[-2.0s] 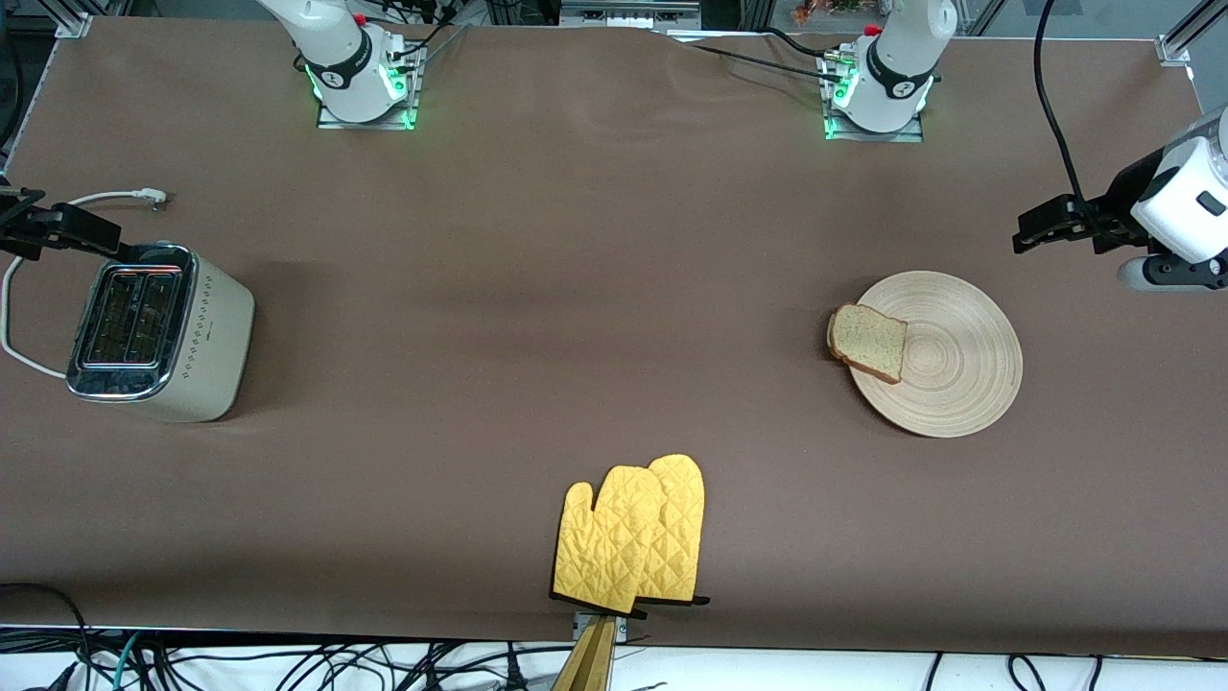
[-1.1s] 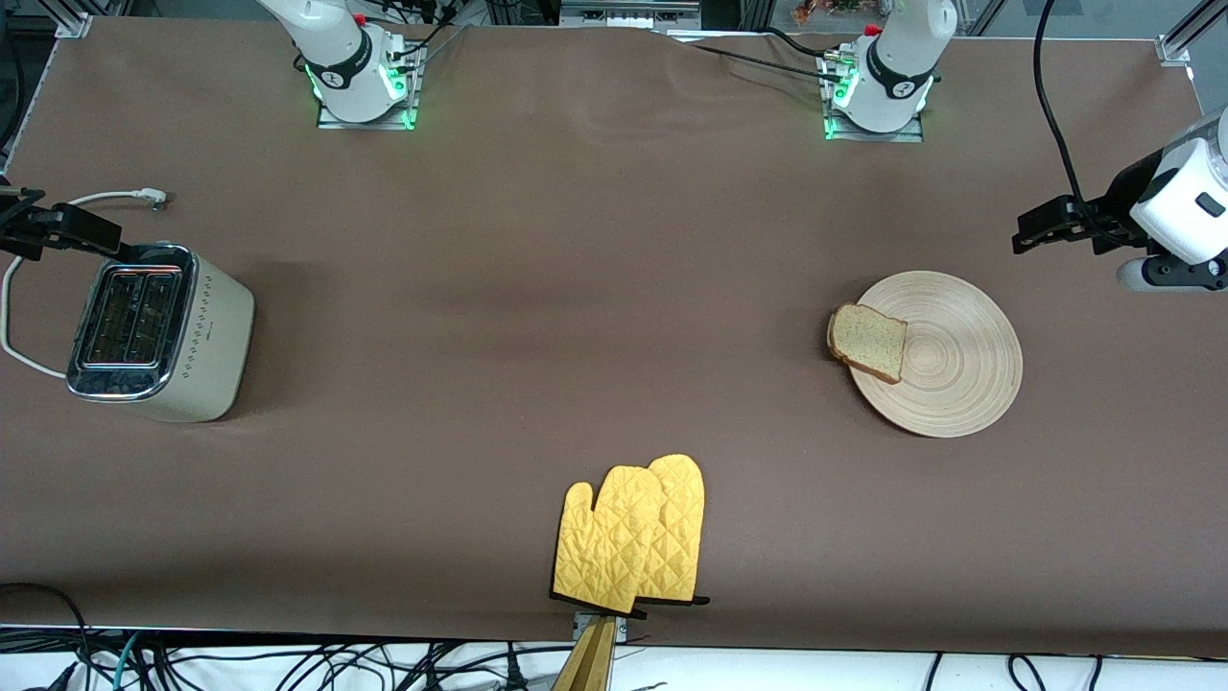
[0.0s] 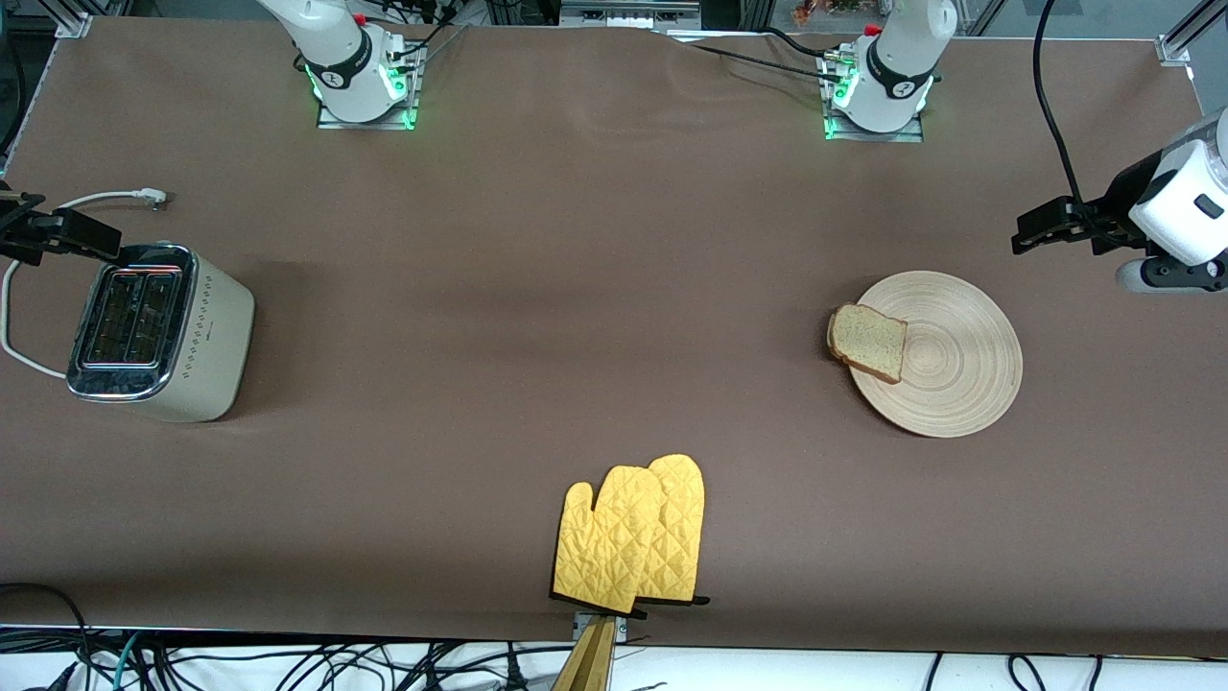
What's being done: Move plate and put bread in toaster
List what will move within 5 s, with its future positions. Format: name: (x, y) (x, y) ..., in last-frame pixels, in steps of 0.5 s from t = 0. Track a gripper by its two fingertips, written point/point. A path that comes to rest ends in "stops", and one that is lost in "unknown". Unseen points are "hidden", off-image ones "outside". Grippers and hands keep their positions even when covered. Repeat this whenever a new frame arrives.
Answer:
robot's left gripper: (1017, 246)/(1091, 245) (1016, 246)/(1090, 246) (1016, 247)/(1090, 246) (1016, 247)/(1089, 247) (1022, 253)/(1094, 252) (1029, 303)/(1092, 299) (1041, 327)/(1096, 325) (1053, 336)/(1087, 344) (1027, 343)/(1042, 355) (1010, 341)/(1021, 358) (1000, 346)/(1007, 361)

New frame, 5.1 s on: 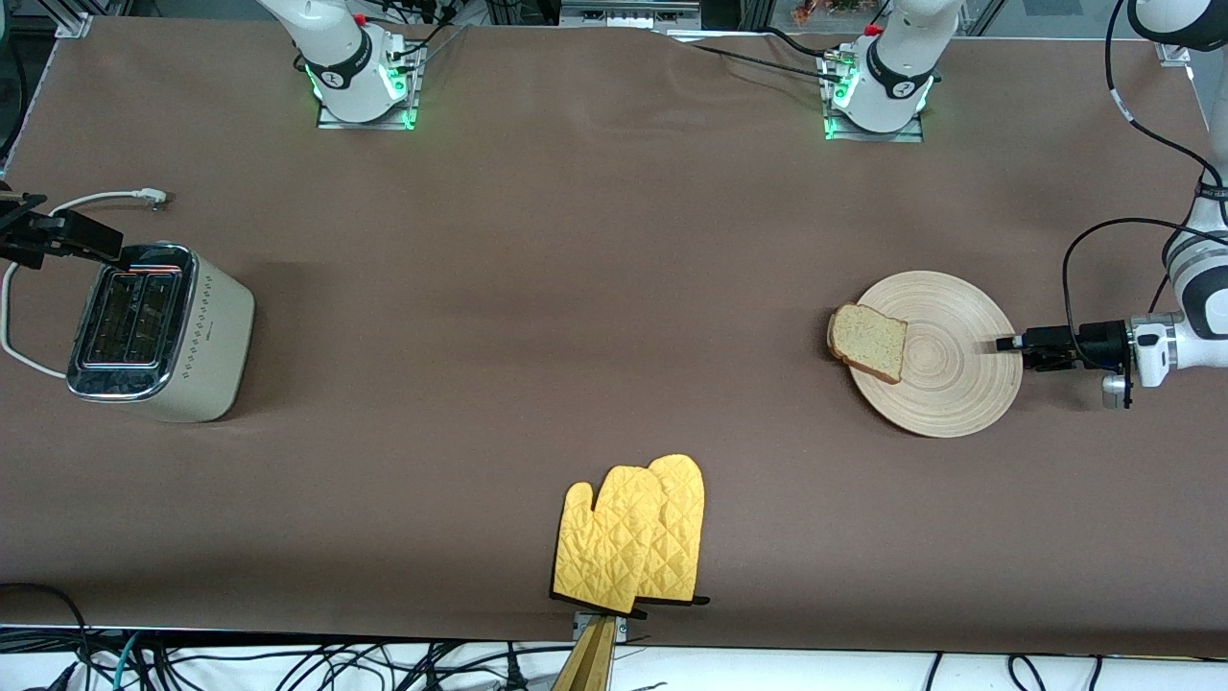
round wooden plate: (934, 353) (934, 353) (934, 353) (934, 353) (924, 352) (897, 356) (866, 363) (782, 381) (677, 370) (617, 345) (595, 338)
slice of bread: (867, 342) (867, 342) (867, 341) (866, 340) (856, 338) (830, 341) (799, 345) (712, 365) (606, 361) (548, 338) (528, 334)
robot's left gripper: (999, 346)/(1006, 360) (990, 347)/(995, 357) (980, 347)/(982, 352) (977, 347)/(978, 349) (973, 346)/(973, 349) (953, 352)/(953, 354) (915, 361)/(914, 363) (830, 378)/(830, 380) (724, 358)/(726, 359) (669, 333)/(671, 334) (642, 321)/(644, 322)

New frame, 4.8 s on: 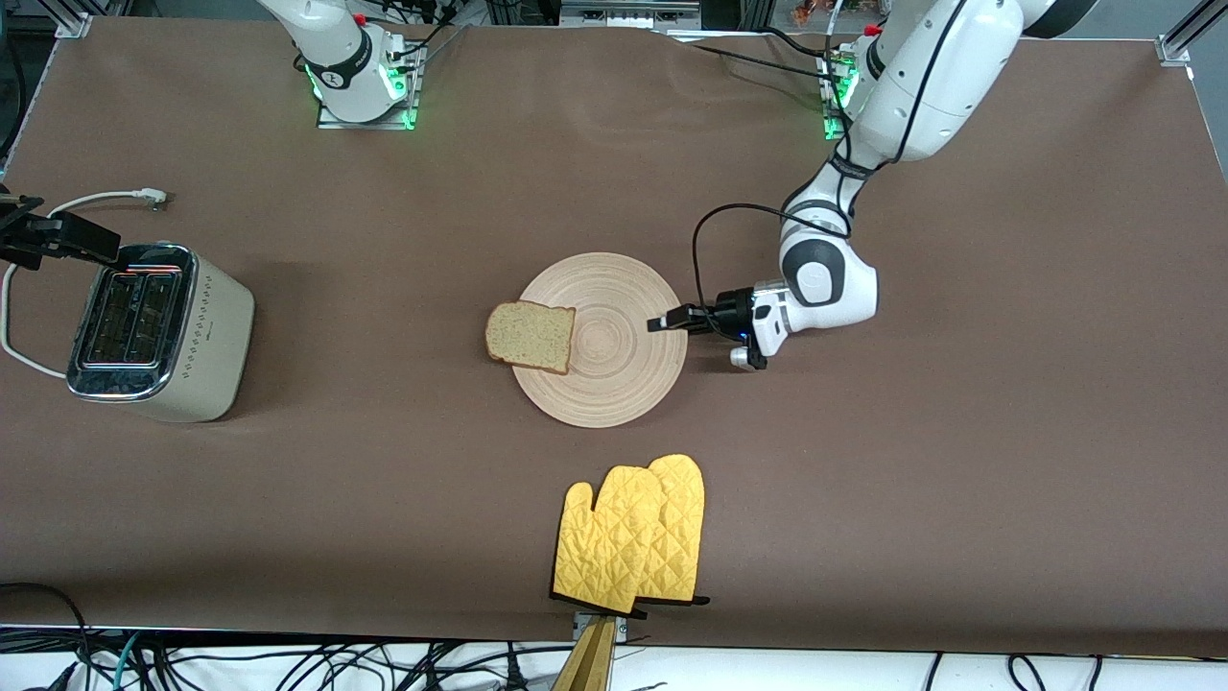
robot's left gripper: (648, 326)/(651, 327) (639, 322)/(642, 323) (642, 327)/(650, 330) (709, 356)/(725, 362) (857, 360)/(886, 367) (914, 321)/(964, 322) (995, 283)/(1063, 280) (1029, 254)/(1105, 249) (1053, 252)/(1130, 244) stops
robot's right gripper: (42, 262)/(123, 265) (42, 262)/(123, 265) (51, 261)/(131, 263) (123, 269)/(192, 265) (272, 309)/(319, 314) (367, 317)/(404, 328) (441, 316)/(477, 327) (464, 318)/(497, 326) (474, 317)/(504, 323) (478, 318)/(507, 323) (494, 320)/(506, 322)

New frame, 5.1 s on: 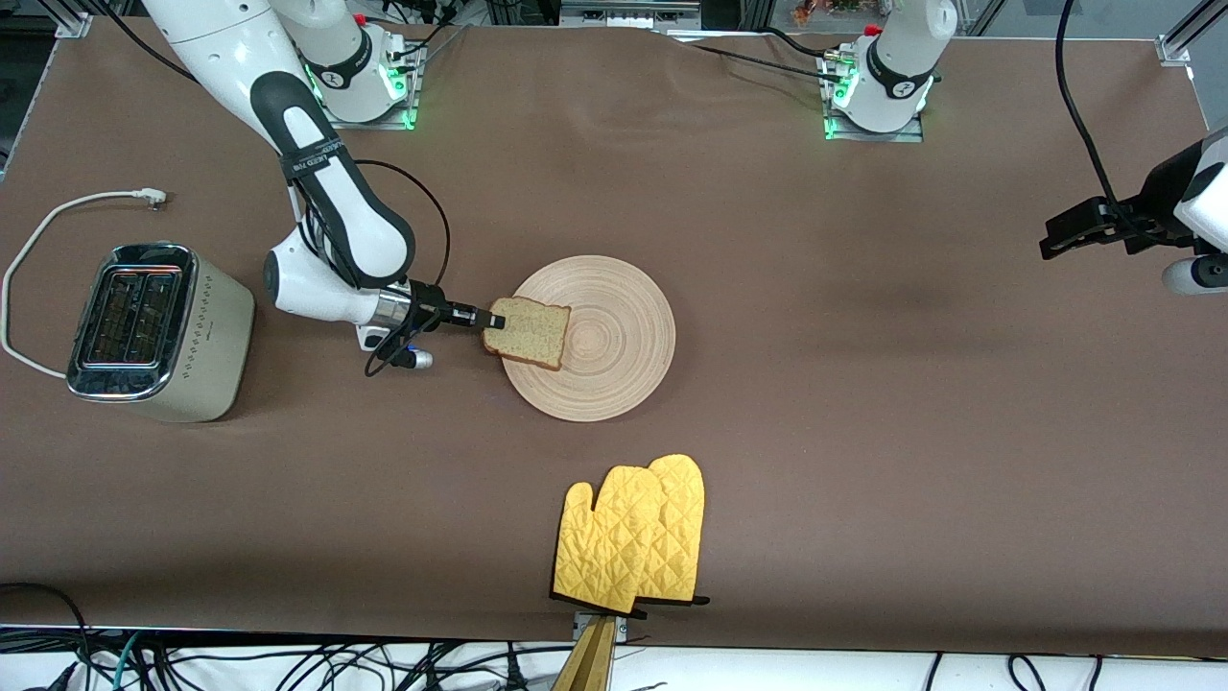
slice of bread: (526, 332) (529, 343) (511, 340) (435, 332) (303, 311) (181, 291) (122, 288) (103, 295) (107, 309) (115, 317) (124, 322)
robot's right gripper: (498, 321)/(504, 322) (502, 330)/(506, 330) (492, 327)/(495, 327) (409, 323)/(413, 322) (269, 304)/(273, 304) (141, 279)/(146, 279) (74, 270)/(81, 271) (65, 284)/(71, 285) (71, 297)/(77, 298) (81, 310)/(87, 311) (103, 321)/(109, 322)

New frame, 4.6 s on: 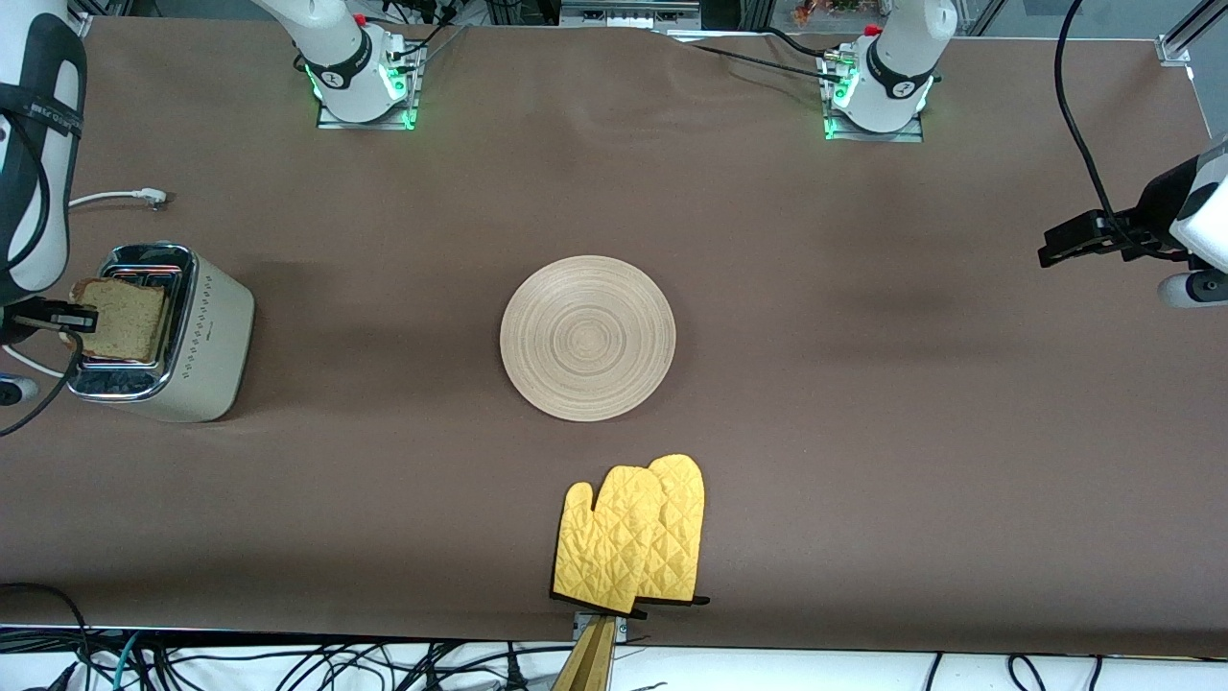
slice of bread: (117, 319) (126, 323) (134, 326) (143, 324) stops
robot's right gripper: (86, 313)/(92, 314) (106, 322)/(112, 323) (128, 329)/(133, 330) (116, 335)/(149, 340) (86, 327)/(152, 335) (80, 279)/(146, 284) (103, 261)/(171, 260) (128, 262)/(197, 257) (104, 263)/(178, 253) (33, 241)/(114, 234) (68, 216)/(149, 215)

